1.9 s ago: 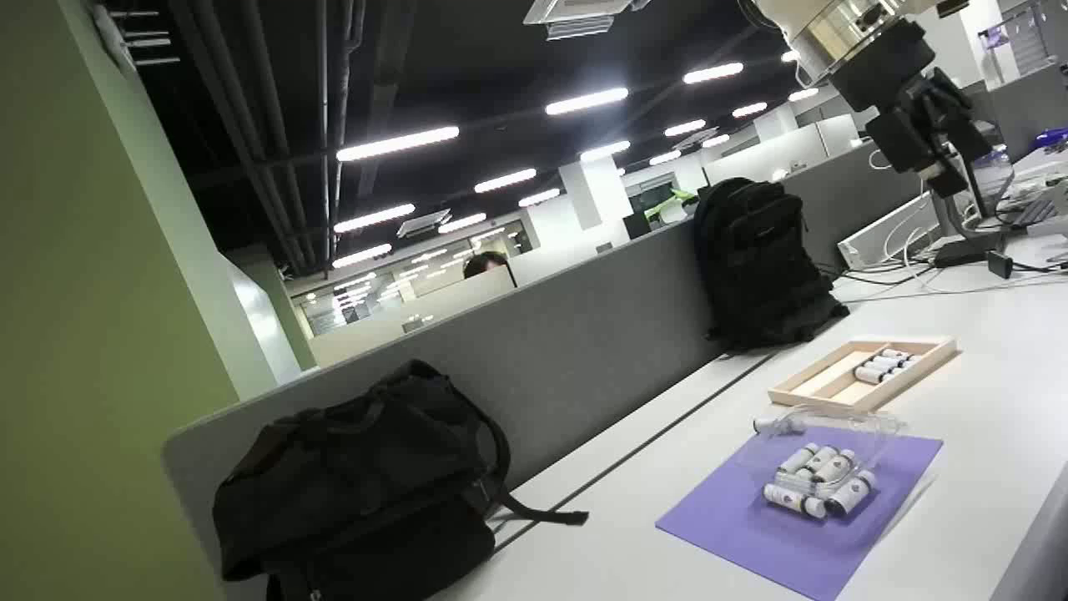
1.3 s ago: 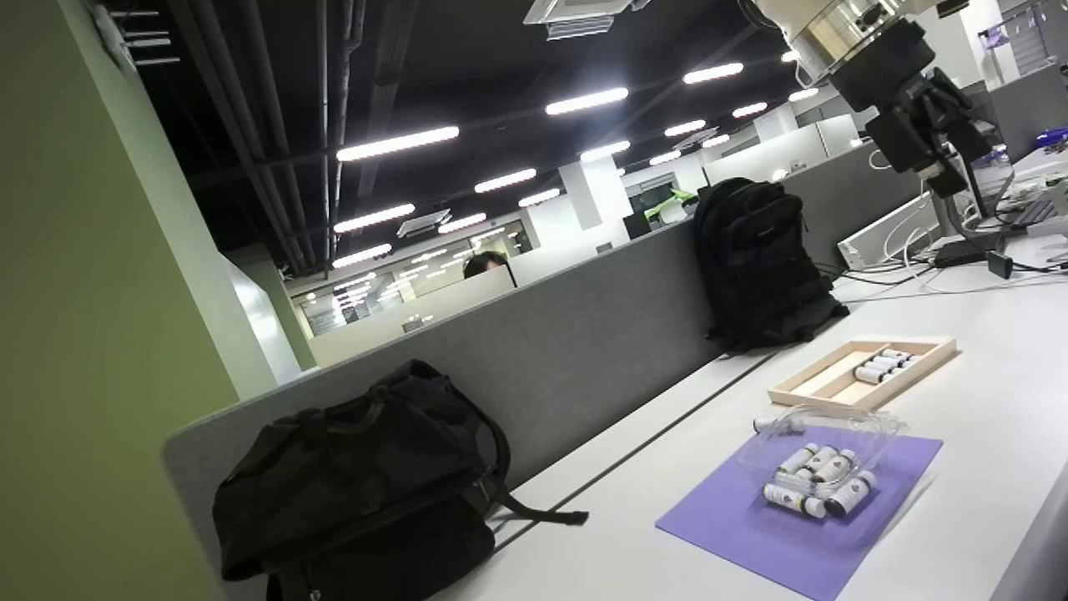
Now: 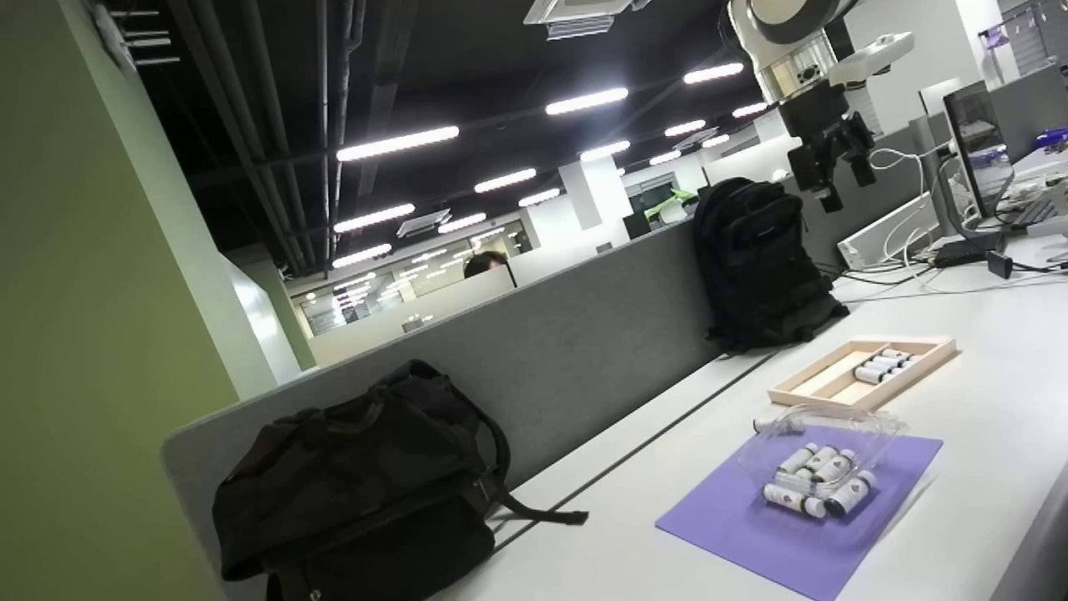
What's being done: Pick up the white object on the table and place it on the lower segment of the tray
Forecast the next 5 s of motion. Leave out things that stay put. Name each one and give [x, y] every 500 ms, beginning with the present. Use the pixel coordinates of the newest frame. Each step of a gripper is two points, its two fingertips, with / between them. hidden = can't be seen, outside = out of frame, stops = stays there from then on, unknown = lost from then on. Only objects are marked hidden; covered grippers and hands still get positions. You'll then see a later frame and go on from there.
small white bottle with dark cap: [778, 426] [778, 426] [778, 426] [778, 426] [778, 426] [778, 426] [778, 426] [781, 420] [789, 411] stops
gripper: [864, 184]/[834, 208] [846, 195]/[817, 219] [793, 263]/[765, 283] [782, 282]/[755, 302] [770, 296]/[746, 316] [773, 356]/[754, 378] [782, 407]/[765, 431] [765, 415]/[755, 428] [773, 372]/[770, 376] [783, 360]/[768, 374] [780, 380]/[755, 403]

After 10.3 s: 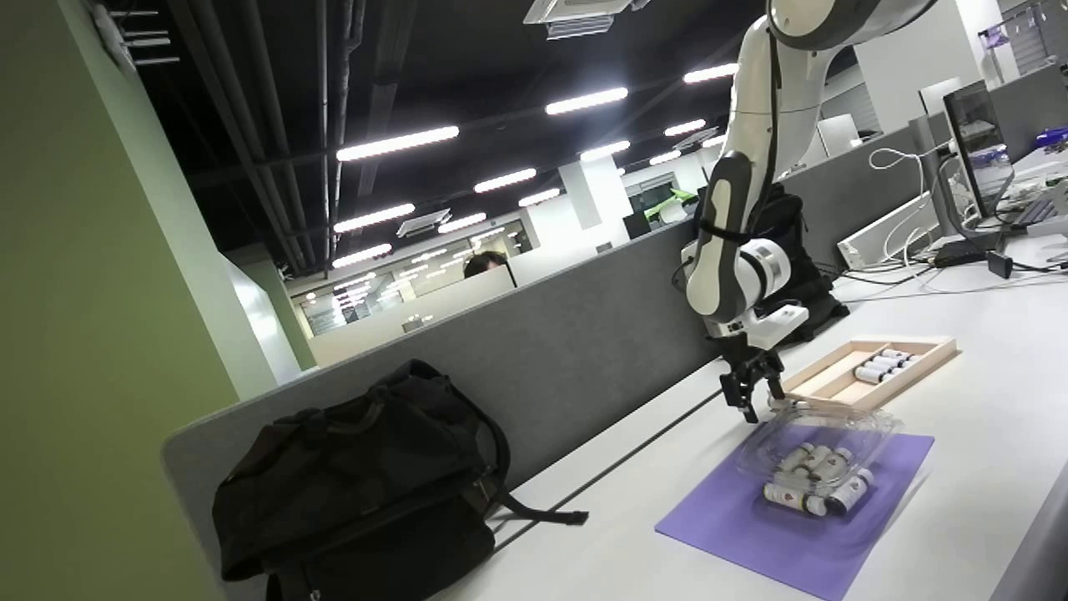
small white bottle with dark cap: [793, 406] [793, 406] [794, 406] [796, 405] [803, 402] [800, 391] [798, 379] [816, 355] [859, 365] [874, 369] [873, 371]
wooden tray: [864, 374] [865, 374] [866, 374] [869, 373] [884, 366] stops
gripper: [776, 397]/[753, 419] [778, 396]/[754, 419] [780, 396]/[756, 418] [786, 395]/[761, 418] [814, 396]/[788, 420] [819, 399]/[803, 414] [807, 380]/[798, 390] [827, 353]/[817, 362] [870, 363]/[859, 372] [885, 365]/[873, 375] [882, 365]/[870, 375]

